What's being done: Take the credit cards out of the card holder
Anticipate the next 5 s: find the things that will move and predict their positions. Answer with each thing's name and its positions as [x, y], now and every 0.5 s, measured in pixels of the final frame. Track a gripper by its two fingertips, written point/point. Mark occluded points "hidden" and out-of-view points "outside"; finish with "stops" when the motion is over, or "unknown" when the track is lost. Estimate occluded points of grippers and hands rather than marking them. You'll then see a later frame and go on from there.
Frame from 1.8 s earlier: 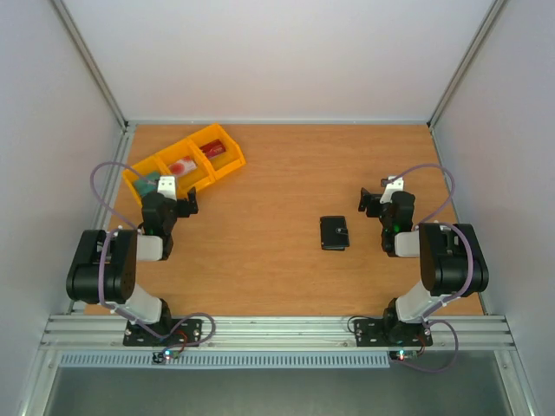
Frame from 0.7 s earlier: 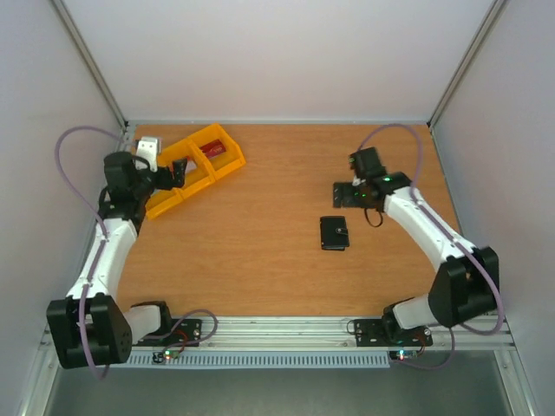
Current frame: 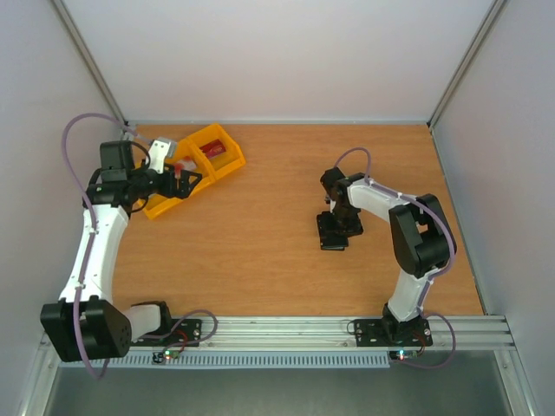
black card holder: [333, 232] [322, 232] [289, 185] [254, 176] [243, 176] [238, 177] [248, 207] [246, 229] [246, 231] [247, 233] [245, 241]
robot's left gripper: [175, 167]/[202, 177] [181, 173]/[206, 183] [192, 166]/[215, 181] [233, 185]/[250, 207] [246, 190]/[247, 192] [235, 186]/[238, 188] [247, 214]/[248, 218] [246, 236]/[245, 241] [248, 238]/[247, 243] [252, 235]/[252, 240] [251, 245]/[250, 250]
robot's right gripper: [323, 241]/[346, 232] [328, 234]/[333, 232] [292, 184]/[297, 180] [256, 183]/[261, 177] [249, 192]/[255, 179] [259, 202]/[272, 173] [270, 214]/[274, 184] [281, 236]/[279, 207] [267, 231]/[263, 207] [254, 246]/[249, 226] [261, 252]/[254, 227]

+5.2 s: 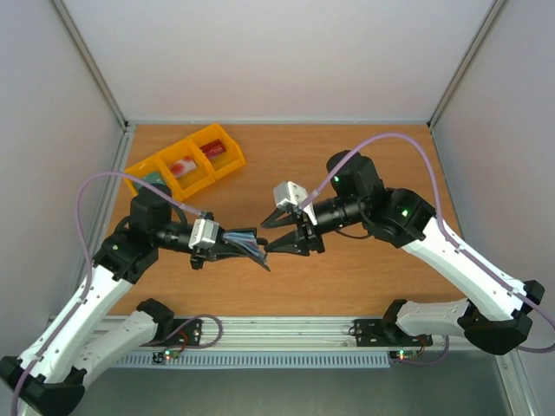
black card holder: [244, 245] [242, 256] [243, 262] [243, 264] [245, 259] [245, 259] [245, 262] [245, 262] [245, 257] [257, 231] [294, 168]
robot's left gripper: [248, 248]/[247, 253] [247, 252]/[246, 257] [247, 256]/[246, 261] [247, 256]/[246, 261] [248, 251]/[247, 257] [248, 251]/[247, 257] [248, 253]/[247, 258] [248, 253]/[247, 259] [248, 250]/[248, 255] [251, 229]/[249, 261] [230, 193]/[250, 227]
robot's right gripper: [267, 251]/[260, 225] [264, 259]/[258, 229] [257, 262]/[250, 232] [254, 266]/[246, 229] [255, 261]/[250, 237] [267, 270]/[259, 238] [254, 257]/[248, 224] [261, 270]/[252, 237] [250, 258]/[245, 231] [255, 231]/[255, 226] [324, 163]/[327, 160]

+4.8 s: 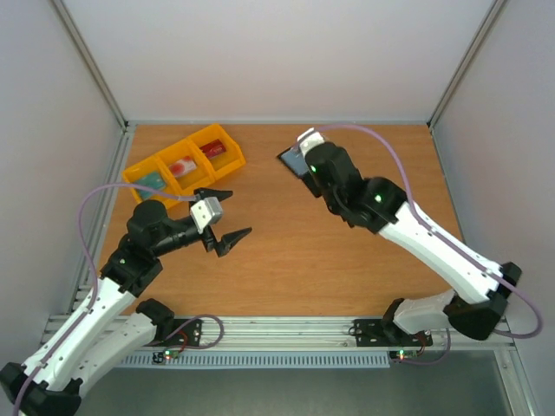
black card holder: [297, 162] [288, 181] [265, 209] [261, 211] [292, 179] [272, 187] [258, 197] [252, 201] [251, 200] [254, 207] [257, 215]
red credit card: hidden hidden [271, 211] [275, 212] [307, 178] [283, 187] [271, 201] [269, 206] [269, 206] [271, 212] [272, 219]
robot's left gripper: [233, 194]/[251, 230] [240, 199]/[255, 234] [244, 195]/[261, 216] [242, 203]/[250, 215] [229, 199]/[241, 222] [276, 207]/[281, 217] [254, 194]/[259, 202] [253, 198]/[257, 206] [256, 197]/[260, 209] [258, 207]/[259, 214] [257, 209]/[257, 210]
robot's right gripper: [317, 157]/[320, 154] [309, 178]/[311, 174] [272, 202]/[274, 199] [273, 216]/[273, 212] [307, 174]/[310, 172] [284, 178]/[287, 176] [271, 199]/[272, 196] [269, 202]/[269, 198] [269, 201]/[269, 197] [270, 209]/[269, 205] [267, 213]/[268, 208]

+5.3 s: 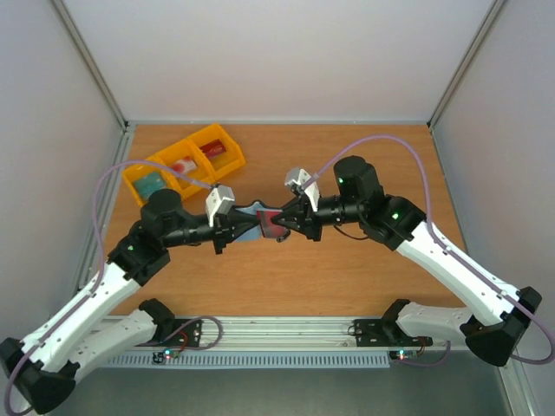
black card holder: [259, 221] [270, 237] [265, 217] [259, 207] [259, 214] [260, 219] [262, 224] [264, 225] [265, 225] stops
red credit card: [272, 224] [279, 232] [275, 217] [270, 210] [270, 215] [270, 219] [272, 226] [274, 228] [275, 227] stops
robot's left gripper: [261, 221]/[261, 221] [272, 244]/[272, 244] [264, 222]/[266, 229] [265, 211]/[265, 214] [263, 213]/[263, 214] [264, 220]/[264, 220] [264, 229]/[264, 231] [262, 230]/[262, 230] [263, 227]/[263, 228] [263, 228]/[263, 230] [269, 228]/[269, 230]
robot's right gripper: [270, 222]/[271, 217] [269, 230]/[270, 227] [268, 207]/[268, 204] [264, 200]/[264, 197] [267, 220]/[266, 199] [276, 247]/[274, 225] [281, 244]/[281, 240] [284, 246]/[283, 241] [285, 247]/[283, 241] stops

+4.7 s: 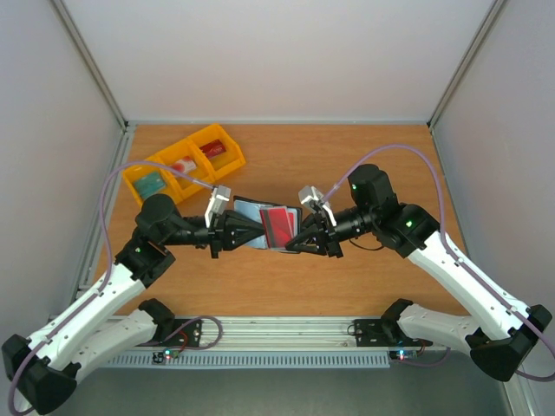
black card holder: [267, 225] [272, 223] [273, 223] [275, 223] [280, 225] [290, 214] [297, 206] [297, 201] stops
red credit card: [276, 227] [281, 227] [281, 227] [278, 229] [270, 228] [251, 218] [230, 198] hidden hidden hidden hidden
robot's left gripper: [264, 227]/[264, 229] [271, 227]/[271, 229] [273, 229]/[273, 230] [268, 230]/[268, 230] [260, 235]/[260, 235] [245, 225]/[246, 225] [219, 190]/[219, 191] [220, 136]/[220, 136] [216, 130]/[216, 130] [215, 137]/[215, 137] [210, 145]/[210, 145]
robot's right gripper: [287, 249]/[285, 243] [288, 251]/[286, 244] [288, 251]/[286, 244] [289, 246]/[287, 237] [290, 244]/[290, 241] [298, 230]/[299, 228] [303, 219]/[304, 217] stops

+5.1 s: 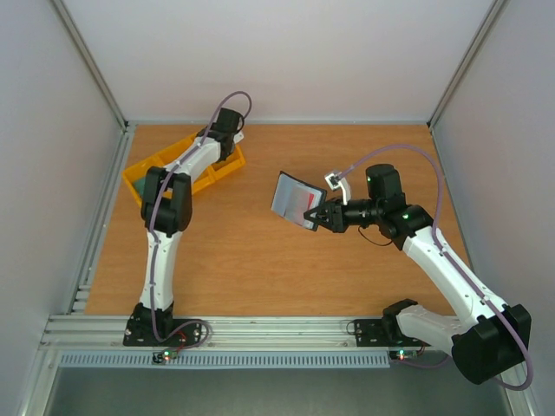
black card holder: [298, 201] [298, 201] [297, 202] [296, 200] [289, 210] [280, 221] [274, 214] stops
robot's left gripper: [209, 144]/[209, 145] [205, 140]/[216, 160] [207, 130]/[224, 155] [227, 140]/[239, 169] [253, 215]/[254, 244] [269, 226]/[269, 227] [266, 220]/[266, 221] [265, 219]/[265, 220] [264, 220]/[264, 222] [266, 222]/[266, 224] [268, 223]/[268, 225]
robot's right gripper: [305, 216]/[306, 214] [305, 217]/[305, 214] [305, 217]/[306, 215] [306, 215]/[307, 212] [305, 236]/[304, 233] [300, 239]/[299, 233] [301, 230]/[301, 223] [297, 217]/[298, 210] [301, 217]/[302, 212] [295, 212]/[295, 209] [285, 215]/[286, 209]

